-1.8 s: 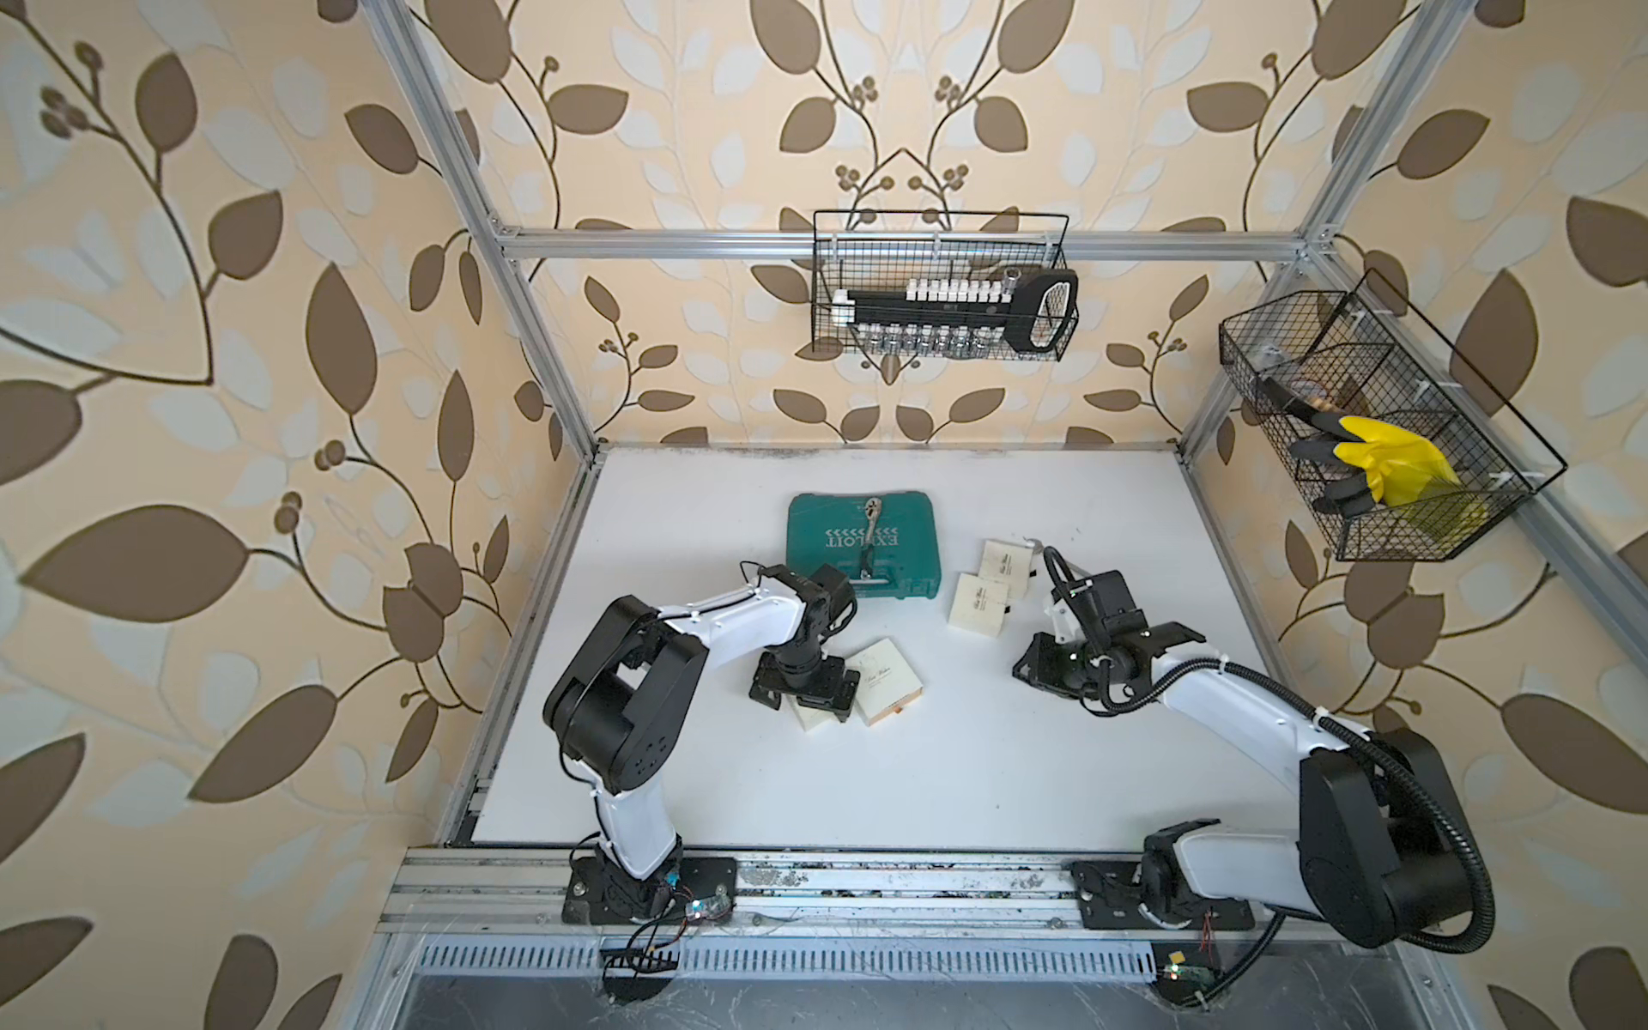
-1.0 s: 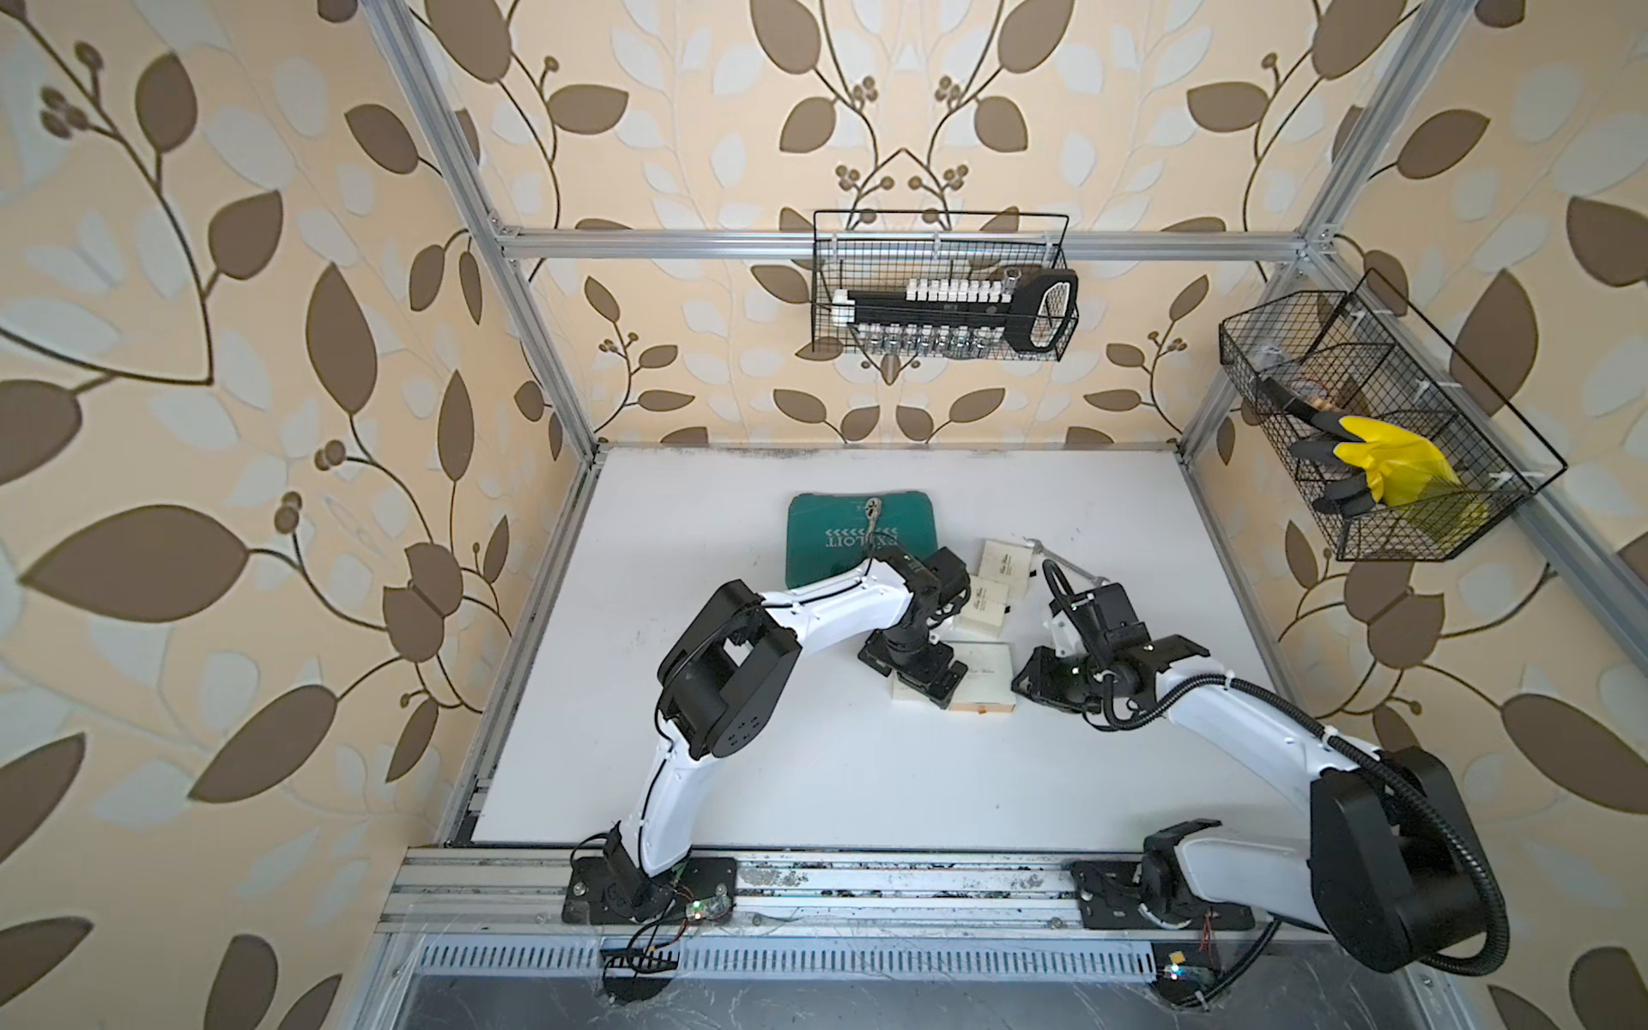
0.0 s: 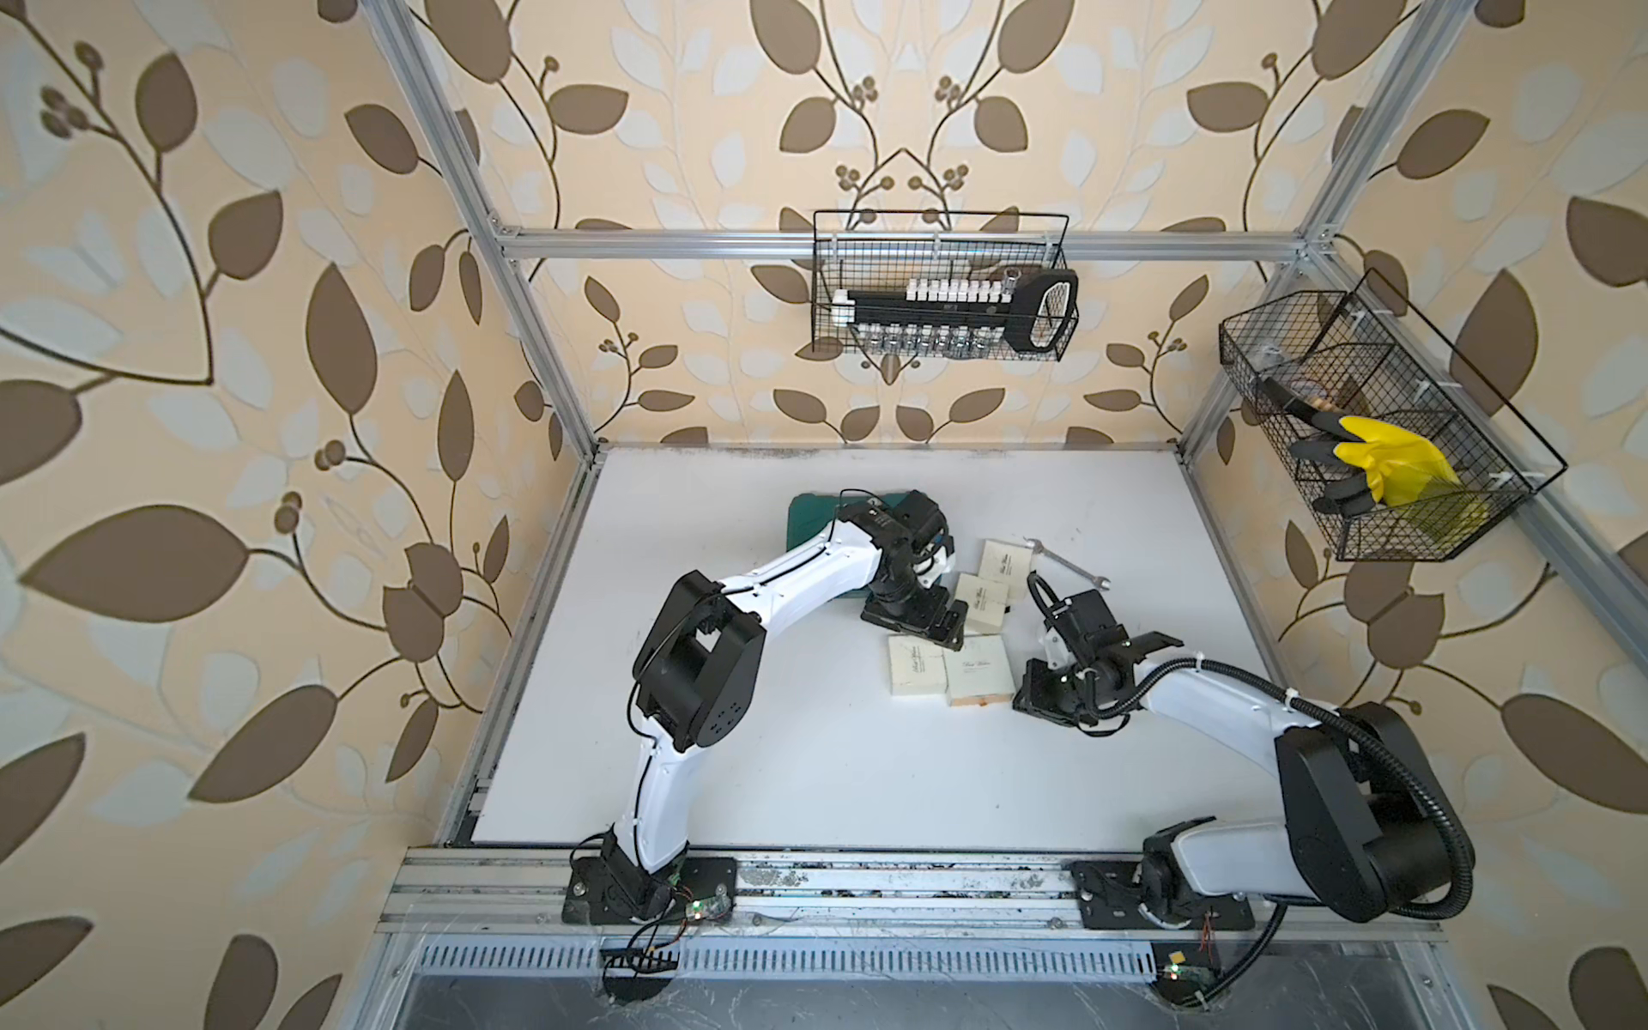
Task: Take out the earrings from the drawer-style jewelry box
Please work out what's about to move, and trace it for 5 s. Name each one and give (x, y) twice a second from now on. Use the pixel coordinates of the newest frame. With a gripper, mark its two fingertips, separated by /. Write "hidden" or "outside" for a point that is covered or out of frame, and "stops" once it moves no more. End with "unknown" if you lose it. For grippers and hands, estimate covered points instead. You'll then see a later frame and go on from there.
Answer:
robot's left gripper: (907, 628)/(960, 647) (955, 629)/(1003, 648) (959, 649)/(1005, 667) (943, 671)/(990, 689) (941, 668)/(988, 687) (941, 670)/(988, 689) (935, 662)/(982, 679) (938, 649)/(982, 660) stops
robot's right gripper: (1015, 705)/(1029, 709) (1026, 683)/(1039, 689) (1023, 701)/(1036, 707) (1004, 660)/(1015, 666) (1030, 705)/(1044, 711) (1008, 690)/(1021, 696) (1017, 665)/(1029, 672) (1008, 666)/(1018, 671) stops

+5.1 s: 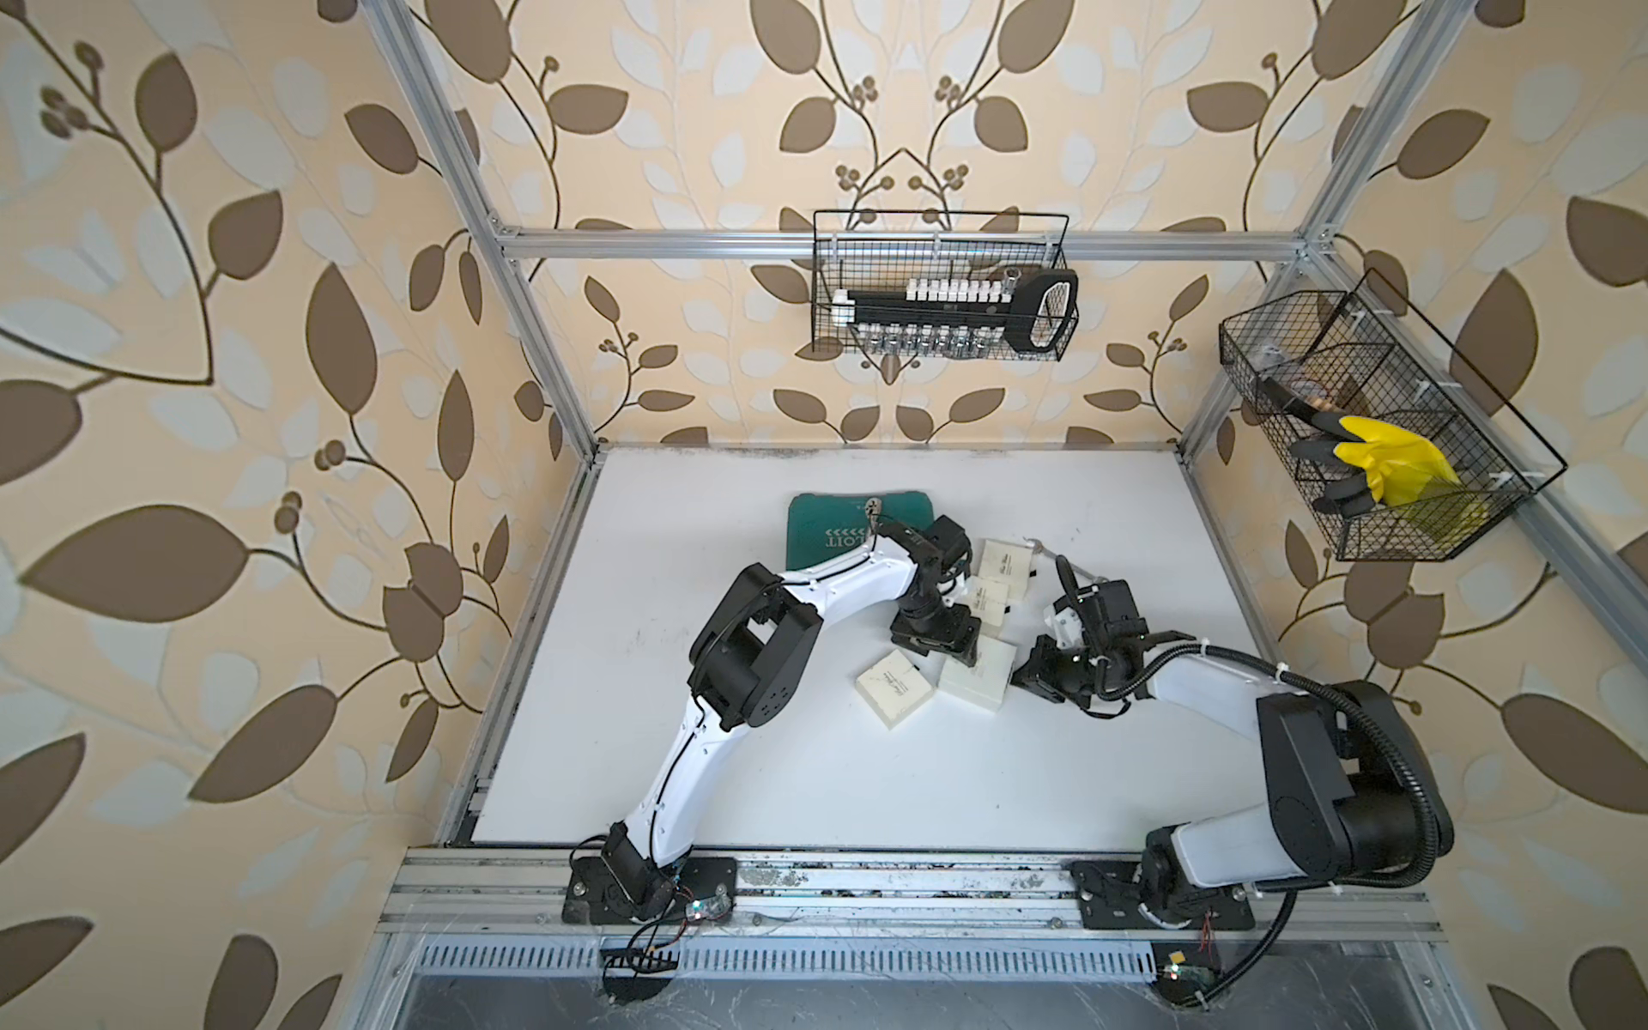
cream drawer-style jewelry box with black lining: (976, 672) (981, 672) (986, 672) (990, 673) (994, 675) (995, 675) (991, 675) (990, 675) (999, 676) stops
robot's right gripper: (1013, 681)/(1013, 681) (1017, 681)/(1017, 681) (1031, 685)/(1031, 685) (1042, 685)/(1042, 685) (1060, 685)/(1067, 688) (1033, 680)/(1044, 685) (1024, 674)/(1035, 679) (1030, 684)/(1041, 689) (1044, 685)/(1055, 691) (1070, 699)/(1082, 705) (1062, 674)/(1075, 679)

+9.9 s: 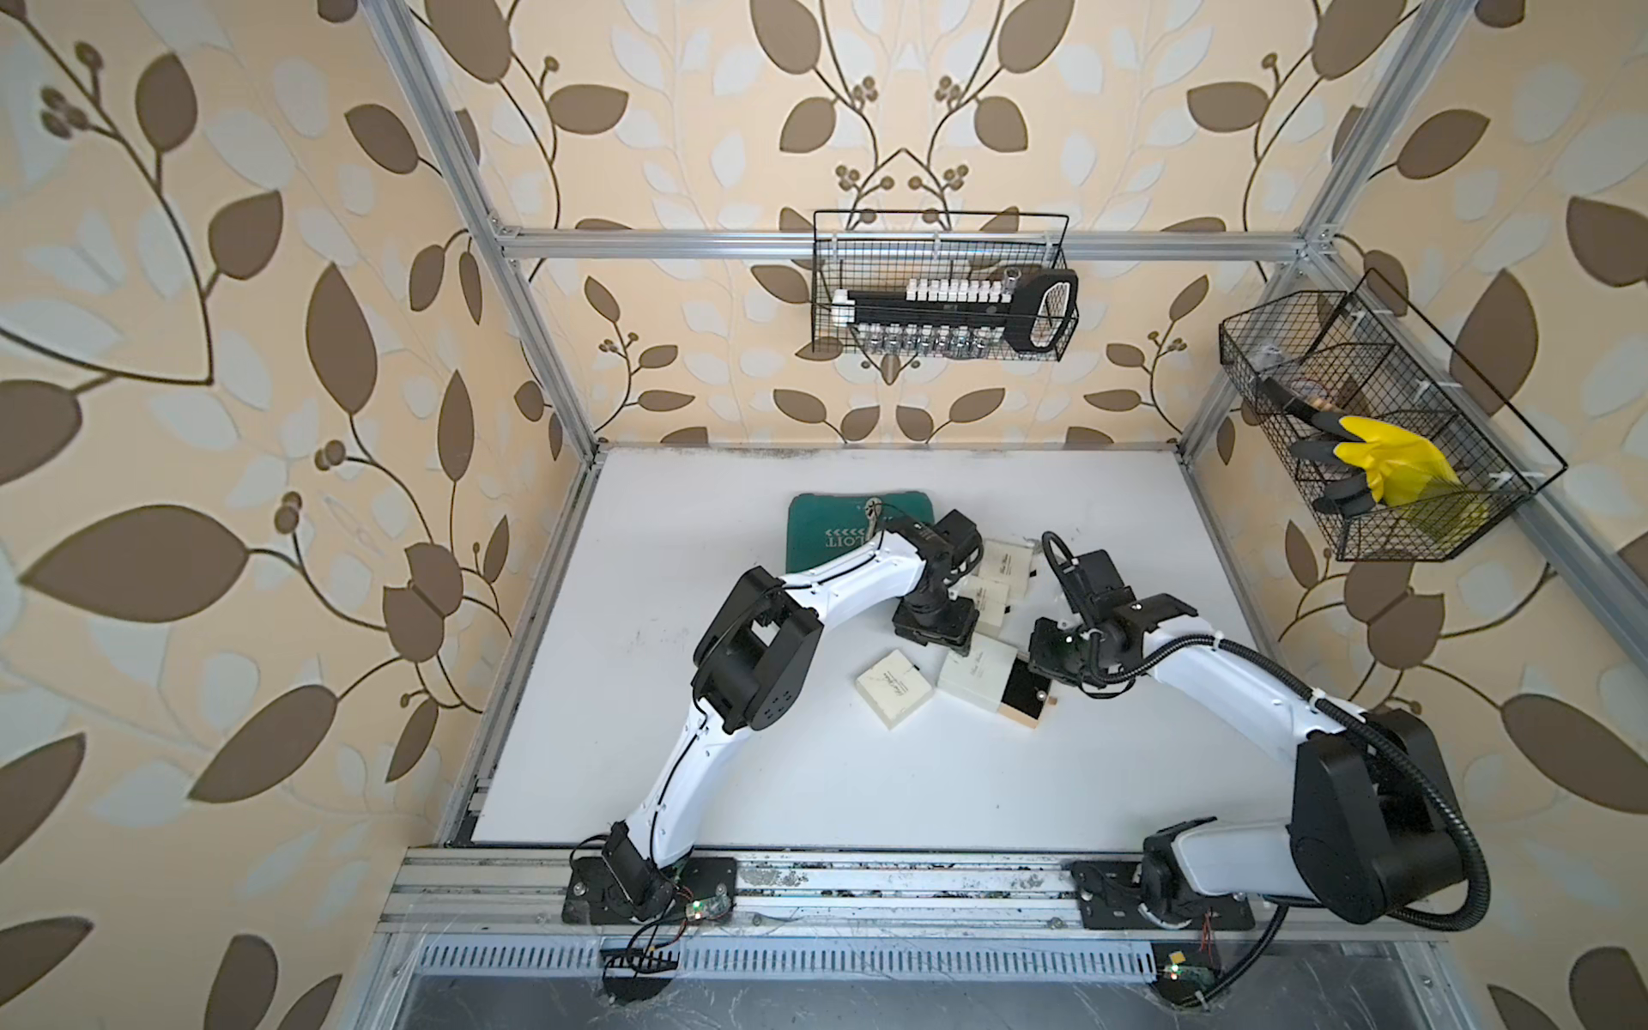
small silver earring: (1038, 669) (1069, 669) (1071, 669) hidden hidden hidden hidden hidden hidden hidden hidden
robot's right gripper: (1033, 665)/(1038, 666) (1068, 670)/(1074, 672) (1064, 663)/(1080, 670) (1039, 670)/(1056, 672) (1026, 692)/(1041, 694) (1028, 696)/(1034, 696) (1052, 671)/(1057, 672) (1070, 672)/(1076, 674) (1068, 678)/(1083, 684) (1055, 704)/(1070, 710) (1010, 687)/(1024, 693)

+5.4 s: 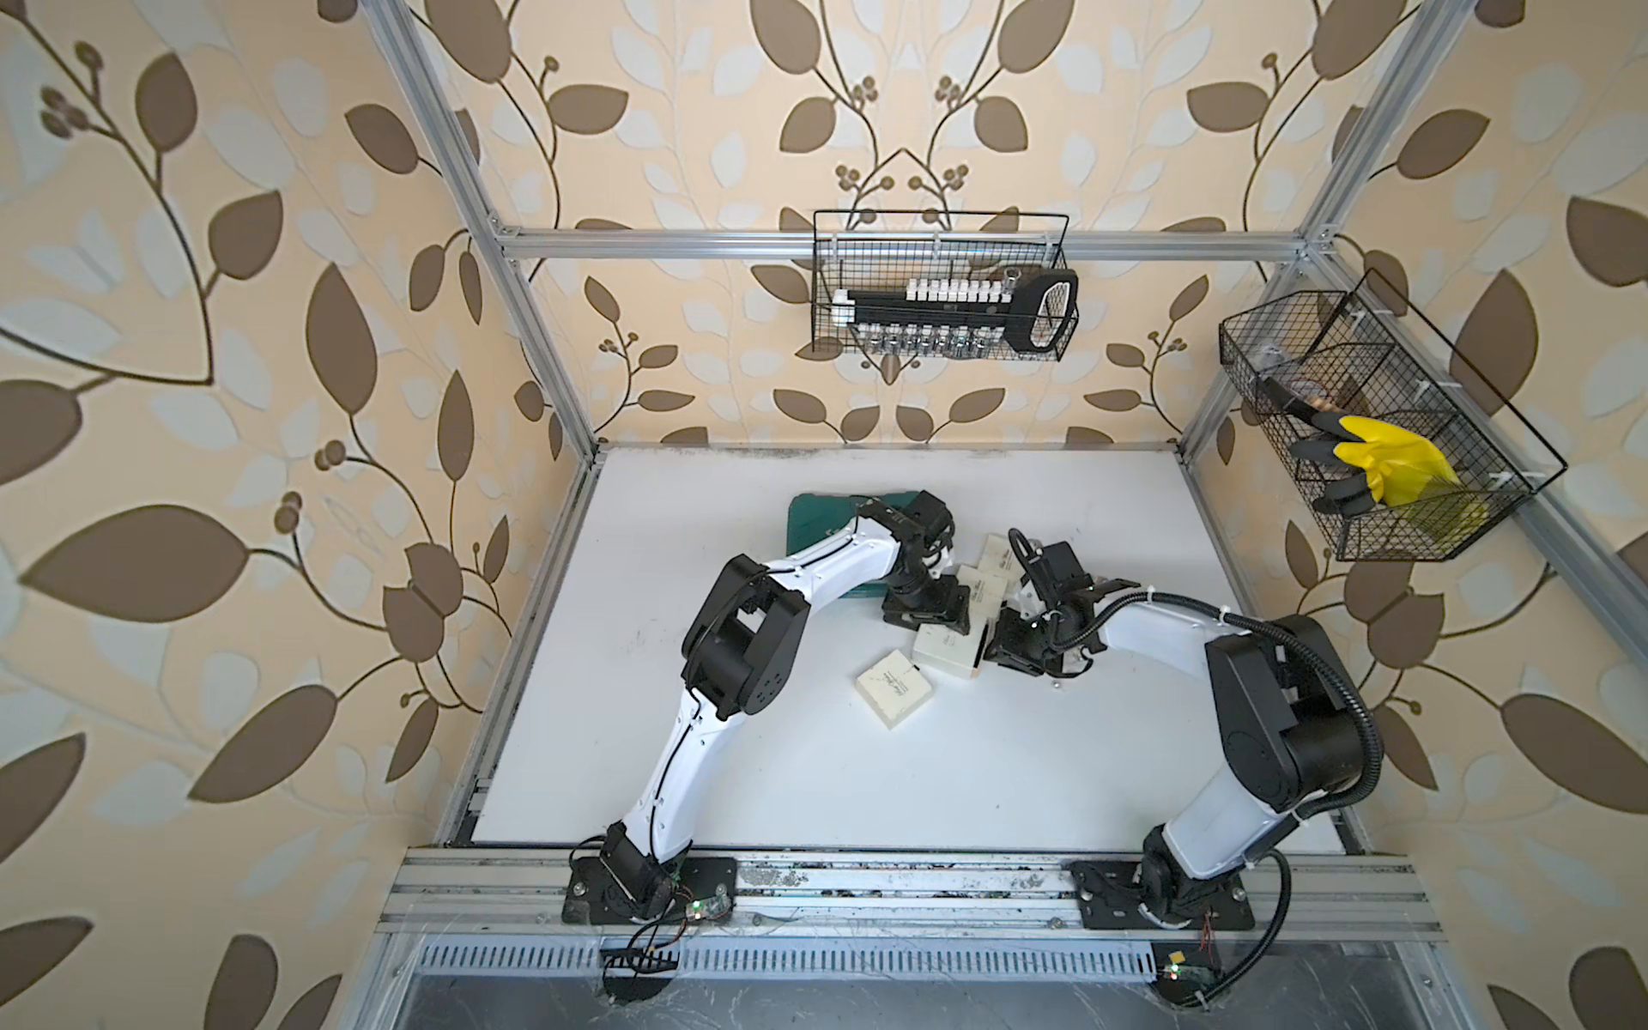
robot's left gripper: (926, 628)/(969, 632) (874, 617)/(931, 633) (894, 615)/(946, 624) (918, 622)/(966, 624) (866, 599)/(922, 604) (827, 642)/(886, 642) (823, 663)/(882, 653) (821, 670)/(879, 663) (825, 686)/(880, 679) (844, 704)/(897, 695) (856, 681)/(905, 672)
robot's right gripper: (985, 656)/(998, 662) (1005, 639)/(1019, 643) (997, 658)/(1011, 662) (974, 642)/(986, 648) (994, 623)/(1008, 627) (977, 620)/(992, 621) (969, 622)/(983, 622) (964, 637)/(979, 637) (944, 651)/(959, 652) (931, 677)/(945, 678) (910, 687)/(923, 687)

